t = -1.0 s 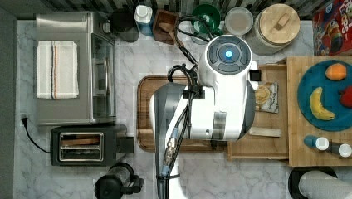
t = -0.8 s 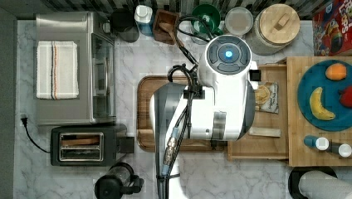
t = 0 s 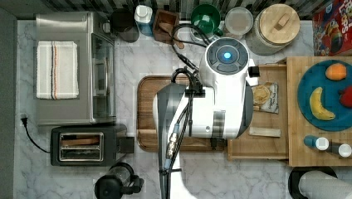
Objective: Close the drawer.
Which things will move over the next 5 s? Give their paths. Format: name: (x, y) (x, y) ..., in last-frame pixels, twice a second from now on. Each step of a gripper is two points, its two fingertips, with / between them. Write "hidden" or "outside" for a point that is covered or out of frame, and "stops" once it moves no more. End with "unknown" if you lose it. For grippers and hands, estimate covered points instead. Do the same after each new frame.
wooden drawer with black handle: (257, 112) (257, 112) (257, 112) (257, 112) (257, 112) (258, 112) (262, 112) (270, 112) (287, 112) (301, 112) (307, 112)
small bag of chips: (255, 96) (255, 96) (255, 96) (255, 96) (255, 96) (256, 96) (260, 96) (268, 96) (284, 96) hidden hidden
pale wooden block: (265, 132) (265, 132) (265, 132) (265, 132) (265, 132) (265, 132) (269, 132) (277, 132) (293, 132) hidden hidden
gripper: (219, 96)/(206, 88) (212, 100)/(187, 93) (194, 107)/(185, 105) (190, 98)/(185, 98) (192, 107)/(188, 107) (203, 108)/(199, 109) (214, 112)/(210, 112) (221, 112)/(216, 113) (240, 112)/(235, 113) (264, 111)/(260, 111) (266, 107)/(262, 108)

